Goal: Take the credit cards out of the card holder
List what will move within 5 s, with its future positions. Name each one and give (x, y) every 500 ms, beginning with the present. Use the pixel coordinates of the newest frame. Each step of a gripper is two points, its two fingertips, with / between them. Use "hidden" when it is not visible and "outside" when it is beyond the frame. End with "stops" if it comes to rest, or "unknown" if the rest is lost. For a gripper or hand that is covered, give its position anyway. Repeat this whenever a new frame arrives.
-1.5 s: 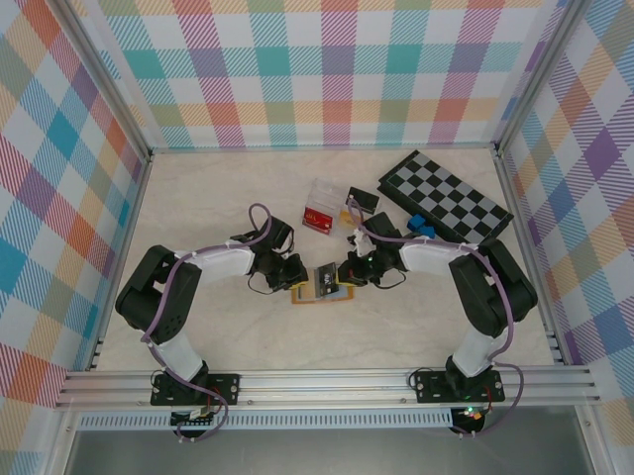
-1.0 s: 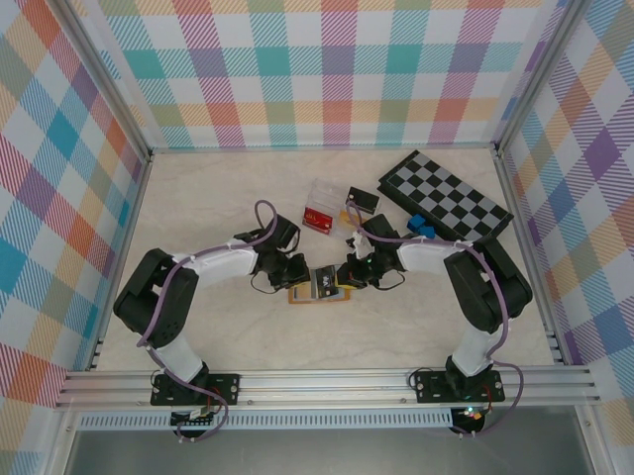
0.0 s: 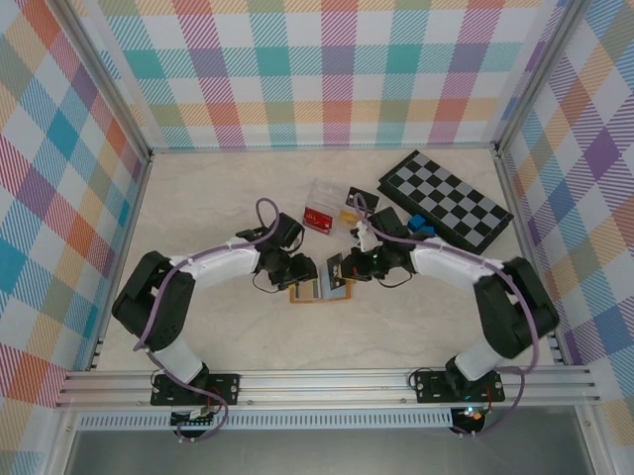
black printed credit card: (336, 271) (347, 238) (358, 206) (364, 187) (364, 195) stops
robot's left gripper: (298, 284)/(313, 279) (263, 273)/(296, 263) (252, 275)/(286, 263) (254, 283)/(287, 270) (257, 287)/(290, 275) (257, 287)/(290, 275) (261, 286)/(293, 273) (271, 283)/(292, 273) (274, 282)/(290, 273) (273, 285)/(286, 276) (288, 288)/(296, 282)
robot's right gripper: (340, 275)/(340, 275) (362, 206)/(362, 206) (361, 185)/(361, 185) (372, 190)/(372, 190) (371, 197)/(372, 196) (369, 197)/(372, 193) (370, 186)/(379, 179) (339, 255)/(355, 254) (311, 288)/(325, 285) stops

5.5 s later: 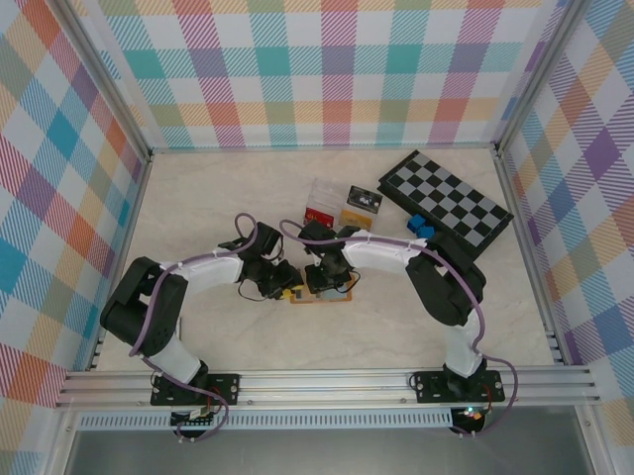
robot's left gripper: (295, 292)/(301, 287) (297, 289)/(304, 284) (301, 288)/(308, 283) (302, 289)/(309, 284) (305, 288)/(310, 284) (302, 283)/(303, 282) (305, 281)/(317, 273) (314, 286)/(330, 275) (290, 274)/(303, 262) (296, 280)/(305, 273) (303, 283)/(308, 278)
robot's right gripper: (316, 289)/(324, 287) (316, 289)/(324, 287) (316, 289)/(324, 288) (316, 288)/(324, 288) (317, 287)/(325, 288) (315, 271)/(327, 272) (331, 257)/(354, 261) (340, 250)/(371, 255) (327, 262)/(346, 262) (320, 278)/(329, 278) (325, 282)/(331, 281)

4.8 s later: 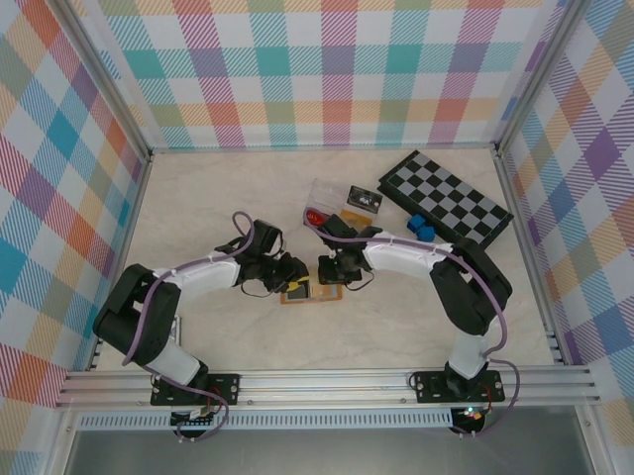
gold credit card: (319, 283) (322, 283) (322, 283) (321, 283) (320, 283) (316, 282) (304, 277) (301, 261) (320, 237) (323, 231) (339, 223)
robot's left gripper: (302, 283)/(308, 278) (304, 285)/(309, 281) (307, 289)/(313, 284) (309, 288)/(314, 284) (311, 286)/(315, 283) (310, 285)/(311, 285) (295, 280)/(295, 280) (294, 262)/(294, 262) (314, 240)/(314, 240) (314, 238)/(314, 238) (286, 263)/(305, 246)
robot's right gripper: (324, 280)/(331, 280) (325, 283)/(332, 283) (325, 282)/(332, 282) (322, 281)/(329, 282) (322, 280)/(329, 282) (322, 279)/(329, 281) (323, 278)/(332, 280) (323, 249)/(340, 256) (324, 238)/(333, 249) (328, 236)/(331, 240) (341, 232)/(341, 232)

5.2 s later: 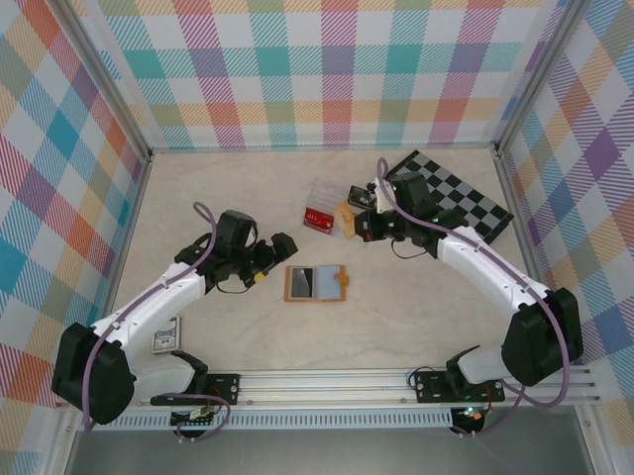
gold credit card: (346, 220) (353, 206) (354, 217) stops
robot's left gripper: (267, 270)/(293, 251) (256, 277)/(286, 260) (261, 281)/(291, 264) (265, 281)/(294, 264) (268, 276)/(297, 259) (270, 278)/(299, 261) (272, 279)/(300, 262) (272, 279)/(301, 263) (272, 276)/(300, 260) (266, 279)/(294, 263) (274, 278)/(293, 266)
robot's right gripper: (354, 225)/(354, 225) (361, 209)/(361, 209) (361, 215)/(361, 215) (363, 219)/(363, 219) (363, 218)/(363, 218) (364, 217)/(364, 217) (365, 215)/(365, 215) (362, 219)/(364, 214) (355, 216)/(361, 209) (336, 260)/(349, 258) (315, 278)/(326, 279)

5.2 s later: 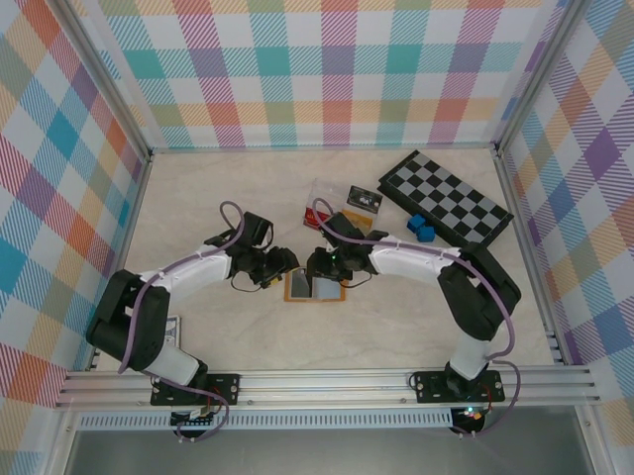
robot's left gripper: (281, 277)/(295, 267) (289, 280)/(295, 276) (290, 283)/(294, 281) (291, 284)/(294, 282) (290, 284)/(294, 282) (291, 279)/(294, 277) (296, 281)/(299, 280) stops
robot's right gripper: (310, 272)/(319, 274) (308, 278)/(314, 279) (308, 280)/(315, 281) (308, 282)/(315, 283) (311, 283)/(315, 283) (312, 281)/(315, 282) (314, 282)/(316, 282) (317, 279)/(318, 279) (318, 280)/(322, 280) (316, 282)/(324, 283) (321, 279)/(321, 279)

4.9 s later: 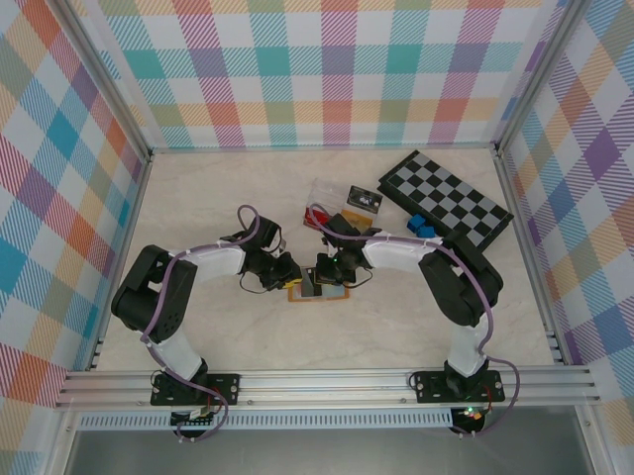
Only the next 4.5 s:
black credit card with stripe: (311, 282) (319, 265) (329, 243) (334, 226) (340, 220) (346, 214) (357, 199) (365, 182) (363, 185) (366, 192)
robot's left gripper: (296, 281)/(299, 280) (294, 278)/(305, 271) (310, 252)/(325, 236) (324, 235)/(331, 222) (332, 221)/(332, 221) (333, 225)/(336, 222) (276, 248)/(303, 233) (247, 260)/(280, 249) stops
robot's right gripper: (319, 281)/(320, 282) (330, 266)/(330, 266) (337, 241)/(337, 241) (343, 225)/(343, 225) (343, 222)/(343, 222) (340, 218)/(340, 218) (364, 194)/(364, 194) (363, 175)/(363, 175) (361, 185)/(361, 185) (365, 193)/(365, 193)

